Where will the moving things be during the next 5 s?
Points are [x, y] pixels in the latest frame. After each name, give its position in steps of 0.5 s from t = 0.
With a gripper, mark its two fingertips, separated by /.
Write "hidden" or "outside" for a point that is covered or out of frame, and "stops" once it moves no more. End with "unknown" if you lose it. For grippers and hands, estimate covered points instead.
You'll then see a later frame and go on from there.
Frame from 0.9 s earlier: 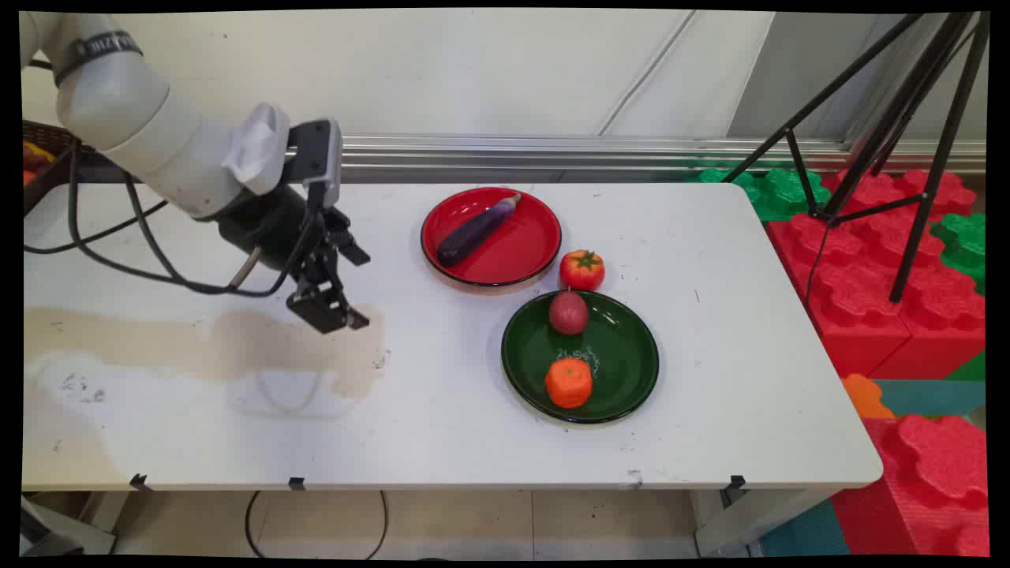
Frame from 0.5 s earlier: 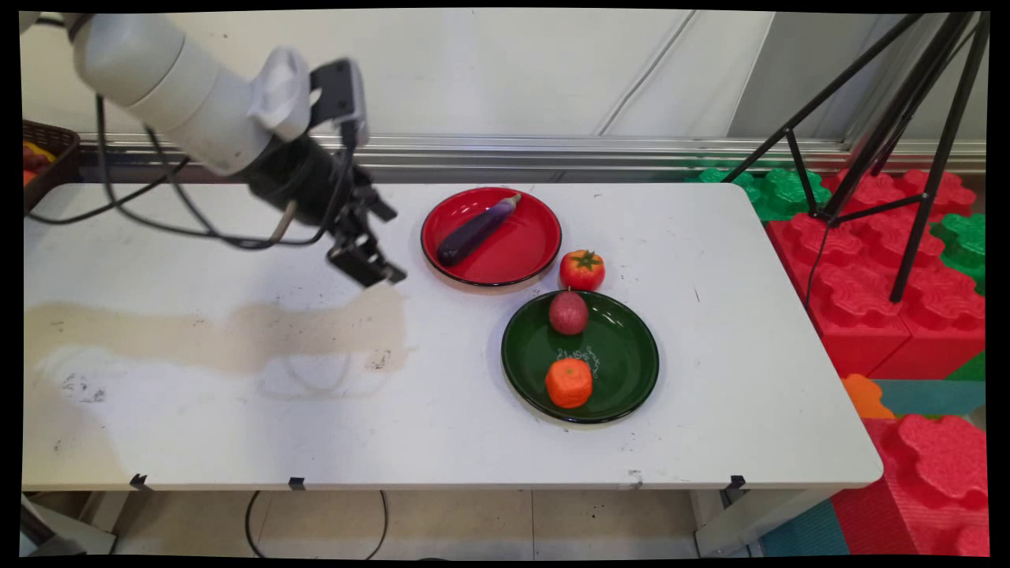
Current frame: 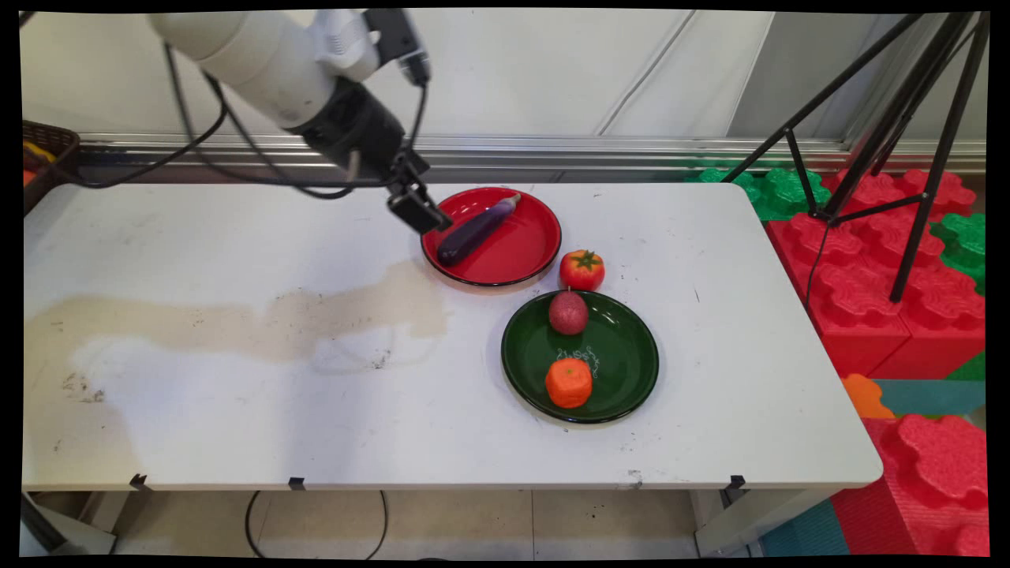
purple eggplant: [475, 230] [475, 230] [475, 230] [475, 230] [475, 230] [480, 230] [484, 226] [471, 219] [443, 211] [408, 216] [372, 260]
robot gripper: [448, 226]/[428, 174] [470, 201]/[445, 160] [477, 203]/[452, 167] [487, 217]/[462, 185] [496, 236]/[470, 205] [502, 242]/[480, 217] [506, 237]/[485, 215] [495, 230]/[473, 208] [469, 223]/[446, 199] [437, 231]/[413, 204] [401, 283]/[381, 249]

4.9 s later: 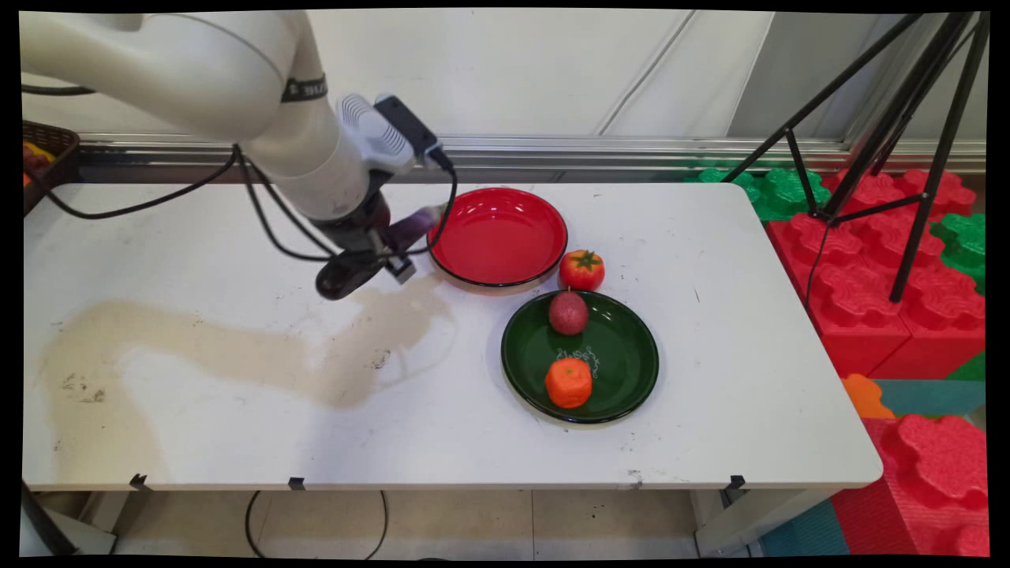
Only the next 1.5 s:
purple eggplant: [374, 254] [367, 276] [376, 293] [389, 311]
robot gripper: [404, 276]/[383, 243] [392, 301]/[375, 265] [396, 319]/[383, 284] [406, 338]/[395, 303]

